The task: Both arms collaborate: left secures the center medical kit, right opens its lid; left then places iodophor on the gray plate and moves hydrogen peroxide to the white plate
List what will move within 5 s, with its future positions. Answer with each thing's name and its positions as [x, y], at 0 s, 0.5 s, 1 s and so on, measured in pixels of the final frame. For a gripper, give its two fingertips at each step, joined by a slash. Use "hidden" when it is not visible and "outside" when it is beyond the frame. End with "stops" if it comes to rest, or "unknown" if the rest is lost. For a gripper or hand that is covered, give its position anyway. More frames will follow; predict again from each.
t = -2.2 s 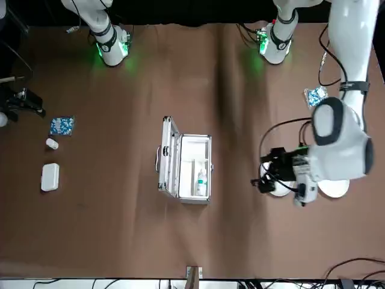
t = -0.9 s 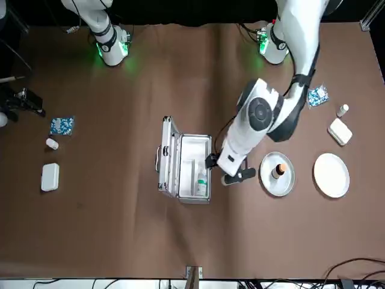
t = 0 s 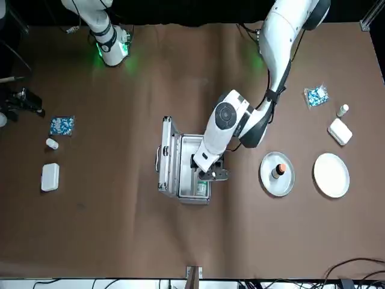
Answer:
white bottle with green label: [202, 183] [202, 183] [202, 183] [202, 183] [202, 183] [202, 183] [202, 183] [203, 184] [203, 184] [210, 193] [232, 195]
right gripper: [194, 170]/[208, 168] [195, 172]/[208, 170] [196, 173]/[209, 171] [196, 173]/[209, 171] [196, 174]/[208, 171] [198, 174]/[206, 172] [199, 173]/[205, 172] [200, 173]/[205, 172] [199, 173]/[205, 172] [205, 179]/[209, 176] [226, 181]/[230, 177]

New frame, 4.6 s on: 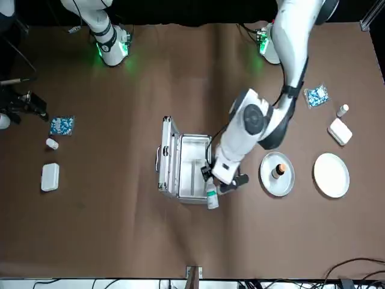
white bottle with green label: [211, 194] [238, 195] [268, 200] [295, 193] [319, 185] [330, 180] [336, 176] stops
right gripper: [206, 180]/[211, 177] [232, 182]/[235, 177] [262, 187]/[264, 182] [292, 182]/[293, 175] [318, 176]/[319, 167] [333, 175]/[332, 165] [341, 173]/[339, 163] [342, 173]/[339, 164] [342, 174]/[339, 165] [341, 175]/[338, 166] [344, 178]/[340, 163]

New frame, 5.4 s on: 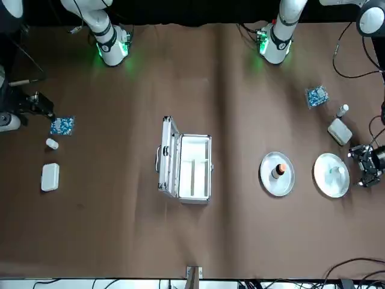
left gripper: [54, 121]/[55, 117] [53, 121]/[54, 117] [52, 121]/[53, 117] [52, 122]/[53, 117] [52, 124]/[53, 119] [43, 122]/[45, 118] [39, 120]/[40, 116] [39, 120]/[40, 116] [40, 119]/[42, 115] [46, 118]/[47, 114] [49, 118]/[50, 113]
right gripper: [353, 185]/[347, 155] [336, 191]/[331, 164] [309, 196]/[310, 169] [292, 192]/[298, 172] [293, 189]/[297, 180] [292, 185]/[295, 180] [293, 172]/[293, 165] [297, 151]/[296, 141] [300, 147]/[299, 136] stops

